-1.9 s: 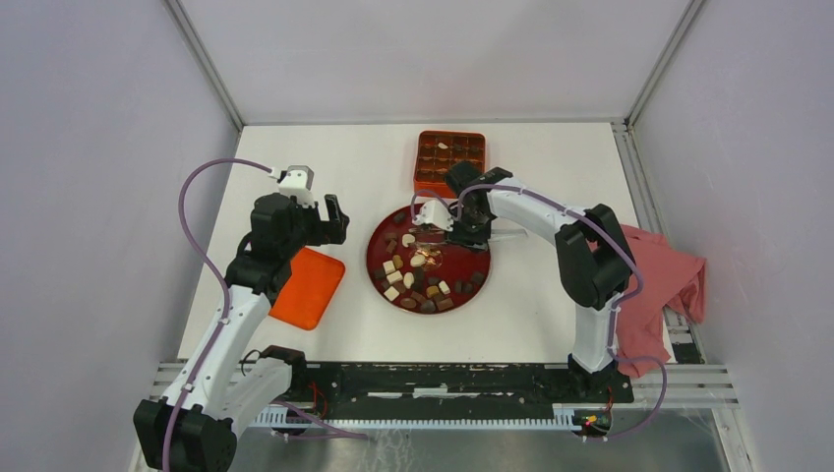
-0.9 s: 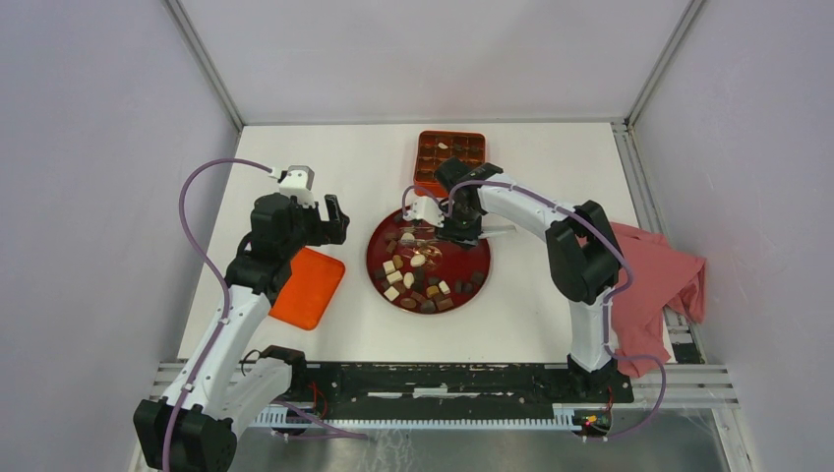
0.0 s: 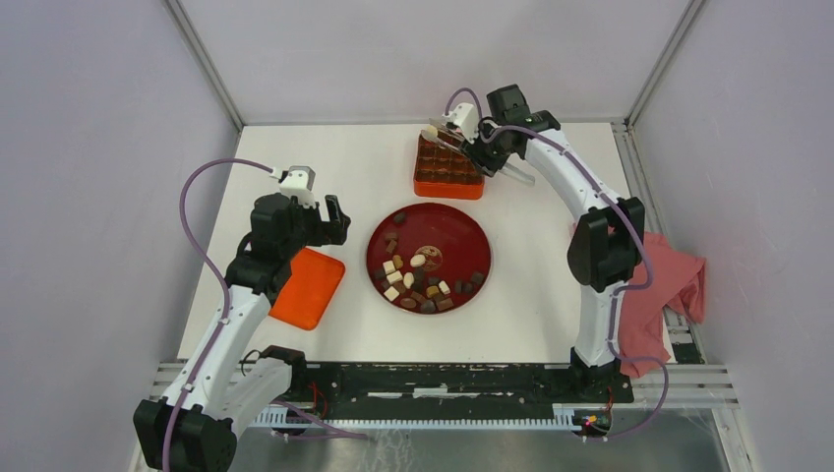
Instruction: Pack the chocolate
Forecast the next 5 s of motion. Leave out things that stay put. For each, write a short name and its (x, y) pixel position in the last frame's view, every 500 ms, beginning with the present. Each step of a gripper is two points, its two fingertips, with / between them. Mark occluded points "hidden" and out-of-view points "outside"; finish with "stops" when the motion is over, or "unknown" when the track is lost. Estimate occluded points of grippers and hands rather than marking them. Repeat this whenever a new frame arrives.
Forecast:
metal tongs: (480, 154) (472, 166) (471, 166) (469, 166) (469, 166) (471, 197) (479, 232) (484, 247) (478, 249) (474, 247) (468, 246)
white oval chocolate: (430, 130) (427, 146) (427, 147) (426, 153) stops
robot's right gripper: (477, 171)/(483, 161) (471, 181)/(477, 172) (470, 180)/(476, 171) (469, 182)/(476, 172) (469, 180)/(474, 173) (473, 193)/(478, 185) (484, 253)/(484, 245) (491, 261)/(490, 252) (491, 261)/(488, 250) (487, 259)/(484, 246) (481, 256)/(478, 243)

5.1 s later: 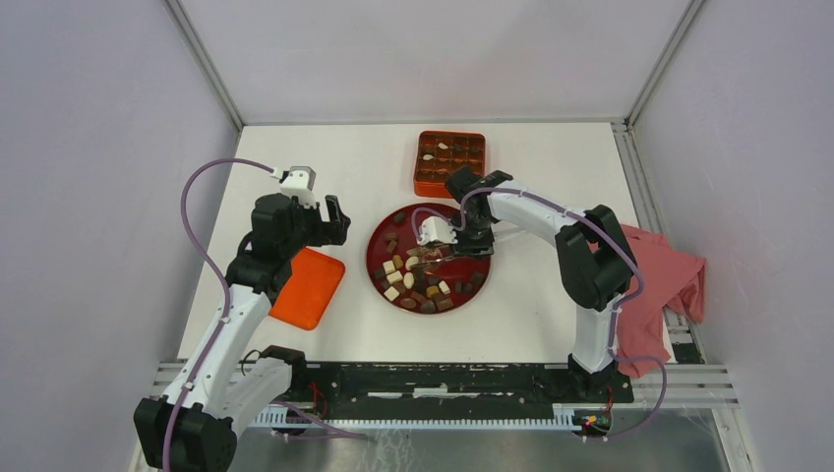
metal tongs: (467, 246) (463, 245) (463, 245) (481, 234) (487, 221) (488, 203) (489, 185) (490, 166) (490, 166) (490, 166) (495, 172)
white oval chocolate: (412, 262) (412, 261) (412, 262) (425, 243) (429, 221) (433, 197) (438, 174) (443, 150) (443, 149) (443, 157) (443, 158)
robot's right gripper: (479, 258)/(476, 245) (477, 256)/(473, 245) (478, 255)/(475, 245) (491, 246)/(490, 236) (494, 235)/(495, 225) (488, 191)/(491, 182) (495, 180)/(500, 172) stops

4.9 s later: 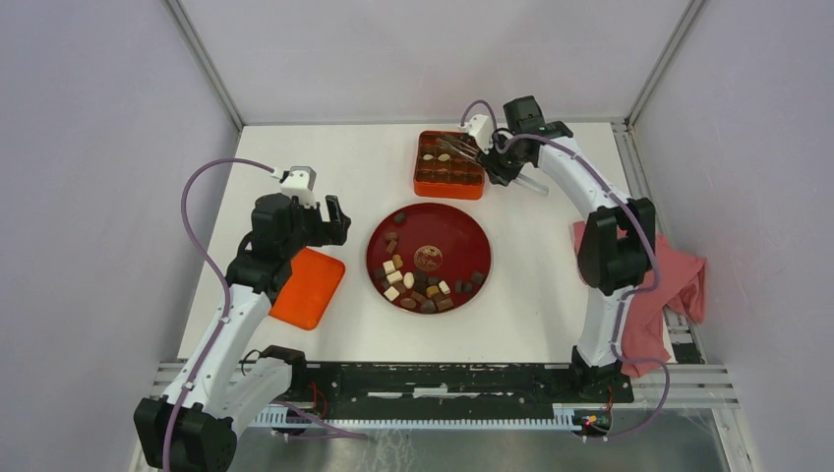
metal tongs: (494, 164) (500, 221) (508, 262) (503, 275) (502, 276) (499, 273) (497, 272) (497, 261) (500, 218) (504, 176) (505, 168)
white leaf-shaped chocolate: (444, 287) (444, 287) (444, 287) (444, 287) (444, 287) (444, 287) (442, 287) (439, 270) (441, 210) (451, 153) (459, 144)
robot's right gripper: (492, 180)/(497, 172) (502, 237)/(504, 228) (513, 277)/(513, 266) (516, 285)/(513, 273) (517, 289)/(514, 275) (515, 286)/(512, 272) (511, 286)/(508, 273) (509, 280)/(506, 269) (504, 234)/(506, 223) (503, 182)/(509, 173) (502, 186)/(509, 178)

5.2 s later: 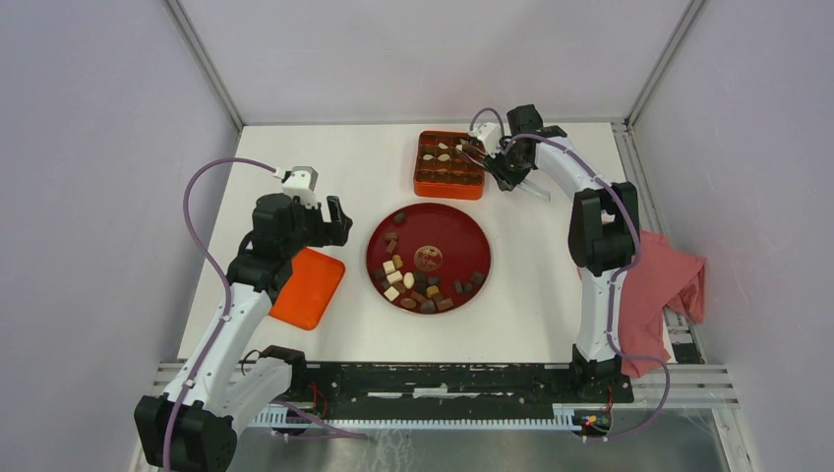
metal tongs: (504, 171) (504, 171) (504, 171) (506, 172) (502, 196) (491, 242) (488, 269) (488, 284) (488, 295) (484, 297) (481, 296)
robot's right gripper: (503, 187)/(509, 179) (502, 187)/(509, 179) (502, 188)/(509, 179) (502, 182)/(508, 174) (499, 211)/(503, 202) (490, 264)/(489, 254) (496, 288)/(494, 278) (492, 295)/(492, 284) (492, 313)/(492, 302) (491, 315)/(491, 303) (484, 310)/(485, 298)

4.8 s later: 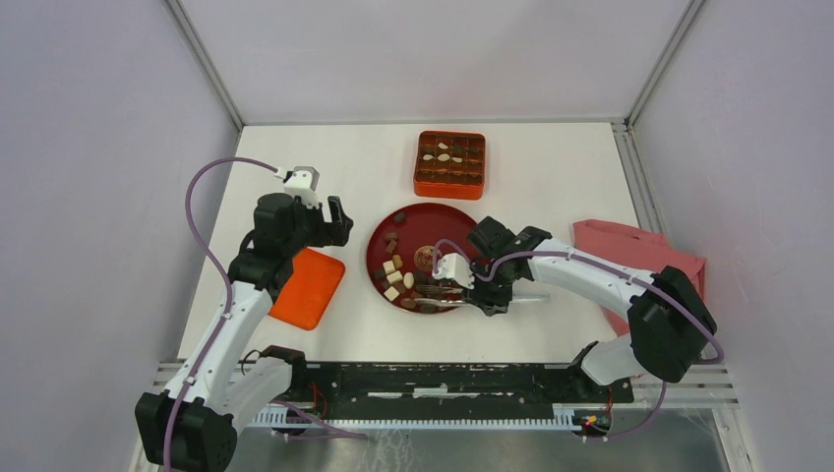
metal tongs: (482, 297) (478, 295) (477, 293) (483, 277) (506, 197) (527, 173) (526, 176) (525, 175) (524, 175) (523, 173) (509, 188)
brown rectangular chocolate: (417, 296) (416, 293) (416, 293) (421, 271) (453, 170) (482, 143) (485, 148) (484, 150) (481, 151) (473, 160) (473, 160)
robot's right gripper: (487, 313)/(487, 301) (484, 310)/(484, 299) (484, 308)/(484, 298) (486, 295)/(488, 287) (499, 214)/(503, 207) (521, 188)/(527, 183) (518, 191)/(524, 187) (516, 192)/(521, 187) (516, 192)/(522, 187) (515, 191)/(521, 186) (508, 195)/(511, 189)

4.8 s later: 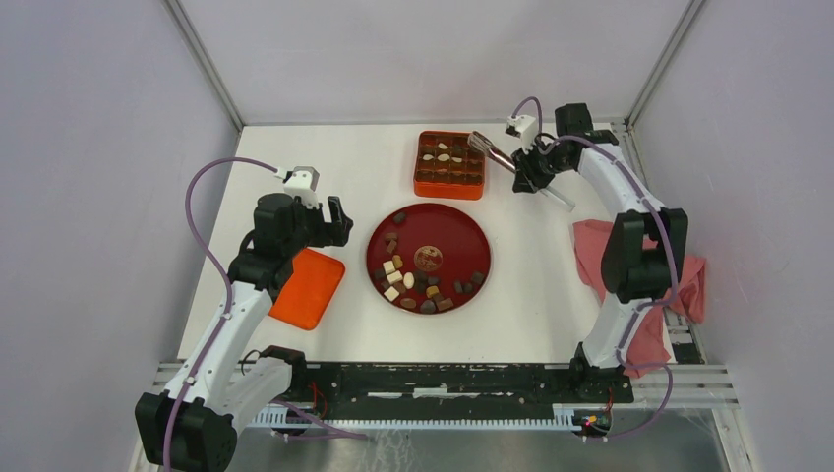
metal tongs: (521, 171) (483, 222) (475, 258) (486, 272) (492, 278) (489, 279) (482, 278) (477, 279) (476, 278) (486, 248) (489, 199)
caramel square chocolate: (431, 291) (431, 291) (431, 291) (431, 291) (431, 291) (429, 292) (427, 294) (426, 294) (425, 292) (427, 252) (430, 188)
robot's left gripper: (319, 219)/(351, 221) (336, 219)/(364, 222) (353, 226)/(376, 224) (354, 232)/(376, 230) (352, 230)/(373, 228) (352, 230)/(373, 228) (352, 233)/(374, 231) (352, 232)/(373, 231) (351, 232)/(373, 230) (351, 232)/(373, 231) (344, 209)/(372, 209)
robot's right gripper: (514, 188)/(518, 183) (477, 246)/(477, 238) (473, 264)/(473, 256) (500, 280)/(498, 271) (503, 286)/(500, 274) (501, 287)/(498, 276) (493, 280)/(489, 268) (490, 284)/(486, 272) (491, 283)/(487, 273) (492, 273)/(490, 263) (492, 202)/(495, 192)

